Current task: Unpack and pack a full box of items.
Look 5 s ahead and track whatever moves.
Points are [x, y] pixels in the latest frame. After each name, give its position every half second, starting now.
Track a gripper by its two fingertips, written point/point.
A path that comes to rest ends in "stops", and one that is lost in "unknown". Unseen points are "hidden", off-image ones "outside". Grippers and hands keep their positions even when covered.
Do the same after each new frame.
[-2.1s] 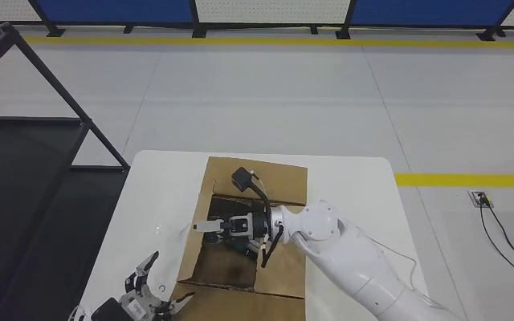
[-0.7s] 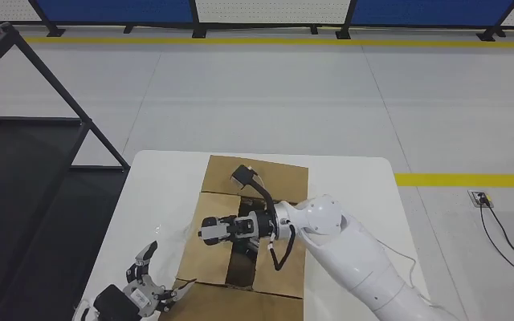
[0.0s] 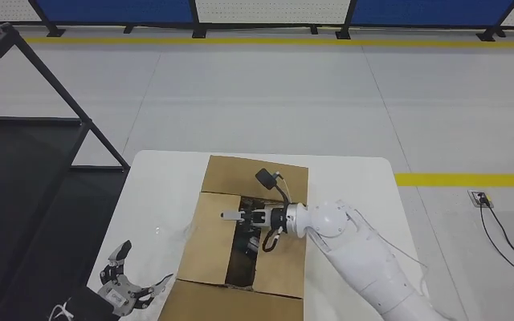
robot's left gripper: [121, 240]/[174, 277] [115, 243]/[166, 278] [117, 237]/[168, 272] [122, 240]/[172, 281] [119, 237]/[173, 276] [108, 233]/[162, 263] [104, 234]/[159, 261] [109, 234]/[162, 262] stops
robot's right gripper: [222, 215]/[242, 221] [222, 214]/[241, 219] [218, 209]/[233, 216] [184, 210]/[203, 212] [154, 211]/[179, 210] [164, 212]/[183, 208] [221, 225]/[224, 209] [241, 236]/[241, 219] [295, 255]/[286, 230] [331, 294]/[322, 277] [313, 318]/[306, 307]

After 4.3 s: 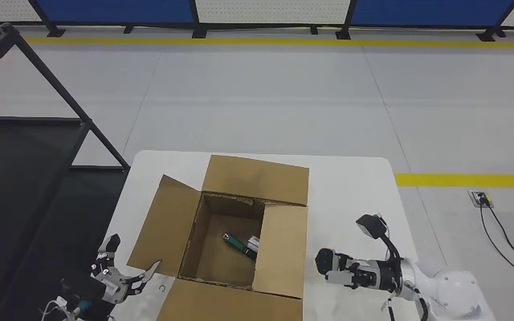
cardboard box: [244, 242] [242, 241] [240, 240] [239, 239] [238, 235] [238, 230] [239, 228] stops
white tube: [267, 250] [265, 249] [263, 248] [262, 248] [262, 243] [263, 236] [262, 234] stops
green-handled ratchet wrench: [251, 253] [249, 252] [247, 251] [246, 250] [246, 247] [247, 241] [247, 239] stops
robot's left gripper: [109, 234]/[163, 262] [109, 234]/[163, 262] [109, 234]/[163, 262] [109, 234]/[163, 262] [109, 234]/[163, 262] [109, 234]/[163, 262] [109, 234]/[163, 262] [113, 232]/[166, 262] [107, 230]/[162, 259] [100, 234]/[155, 257] [94, 239]/[148, 257]
robot's right gripper: [329, 280]/[317, 258] [320, 312]/[313, 301] [307, 318]/[296, 305] outside/[290, 319] outside/[280, 307] [302, 308]/[283, 288] [320, 293]/[298, 274] [340, 278]/[313, 254] [332, 274]/[306, 250] [329, 268]/[303, 244] [329, 265]/[303, 242]

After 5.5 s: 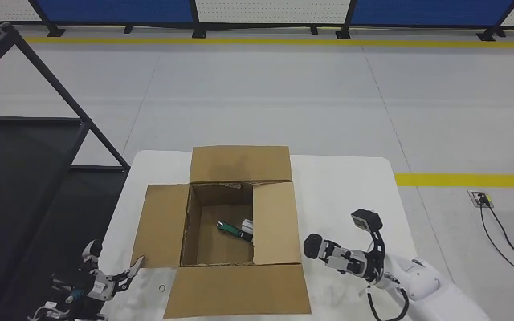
robot's left gripper: [91, 240]/[146, 258] [76, 233]/[141, 254] [82, 227]/[155, 260] [182, 209]/[227, 255] [190, 209]/[233, 250] [177, 207]/[216, 222] [185, 213]/[218, 224] [186, 212]/[221, 232] [211, 218]/[238, 231] [219, 220]/[245, 228] [243, 227]/[268, 227]
robot's right gripper: [331, 264]/[305, 242] [330, 267]/[304, 245] [333, 269]/[307, 245] [367, 266]/[339, 239] [368, 266]/[340, 238] [365, 269]/[337, 239] [361, 272]/[334, 241] [359, 274]/[332, 242] [357, 275]/[331, 242] [356, 269]/[333, 242] [327, 284]/[315, 264]

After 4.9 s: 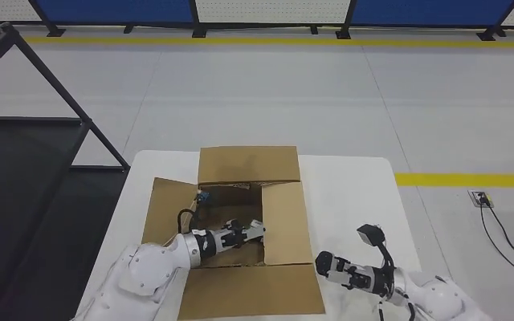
robot's left gripper: [239, 227]/[264, 229] [255, 225]/[278, 222] [261, 222]/[282, 218] [261, 213]/[279, 212] [276, 204]/[299, 208] [305, 205]/[335, 210] [318, 215]/[351, 223] [313, 211]/[345, 218] [255, 183]/[286, 202] [160, 199]/[173, 219] [157, 220]/[173, 242]
robot's right gripper: [330, 278]/[317, 260] [319, 295]/[307, 273] [322, 299]/[306, 273] [333, 295]/[311, 263] [370, 299]/[331, 255] [385, 315]/[339, 259] outside/[330, 265] [355, 293]/[337, 247] [352, 278]/[343, 242] [338, 280]/[335, 251] [330, 280]/[329, 251]

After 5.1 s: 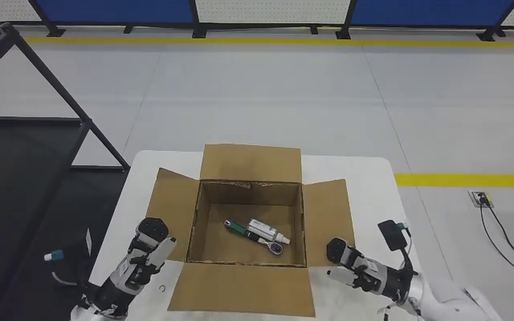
white tube: [269, 232] [269, 232] [269, 232] [269, 232] [269, 232] [269, 231] [269, 229] [268, 227] [266, 228] [256, 214] [254, 183]
robot's left gripper: [157, 220]/[173, 242] [116, 220]/[120, 235] [104, 235]/[96, 248] [103, 235]/[96, 248] [100, 233]/[92, 245] [82, 233]/[67, 242] [80, 232]/[63, 241] [81, 231]/[64, 240] [81, 231]/[65, 239] [89, 228]/[74, 236] [97, 223]/[83, 230]
robot's right gripper: [330, 277]/[329, 246] [285, 279]/[292, 230] [238, 255]/[258, 214] [229, 255]/[257, 219] [232, 239]/[267, 208] [243, 235]/[278, 208] [249, 234]/[283, 209] [257, 228]/[273, 216] [261, 229]/[272, 222] [245, 213]/[256, 206] [239, 181]/[251, 173]

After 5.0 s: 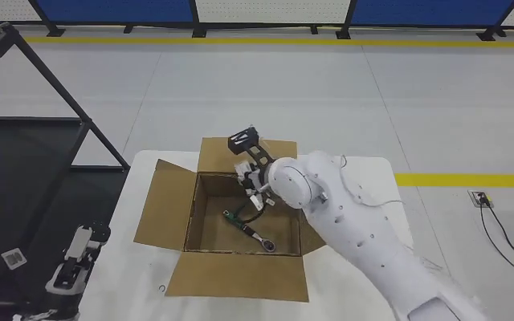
white tube: [254, 183] [357, 180] [364, 209] [369, 223] [372, 227] [372, 229] [373, 230] hidden [373, 230] stops
robot's left gripper: [97, 223]/[83, 230] [119, 215]/[112, 221] [125, 214]/[121, 219] [128, 215]/[127, 220] [126, 215]/[125, 219] [125, 214]/[123, 218] [108, 213]/[100, 217] [61, 227]/[40, 230] [53, 232]/[28, 236] stops
robot's right gripper: [239, 181]/[251, 173] [345, 170]/[364, 169] [358, 202]/[372, 203] [365, 225]/[379, 227] [363, 222]/[380, 225] [360, 212]/[391, 216] [330, 166]/[383, 161] [226, 202]/[266, 162] [217, 231]/[247, 190] [238, 235]/[259, 212] [243, 238]/[258, 222]

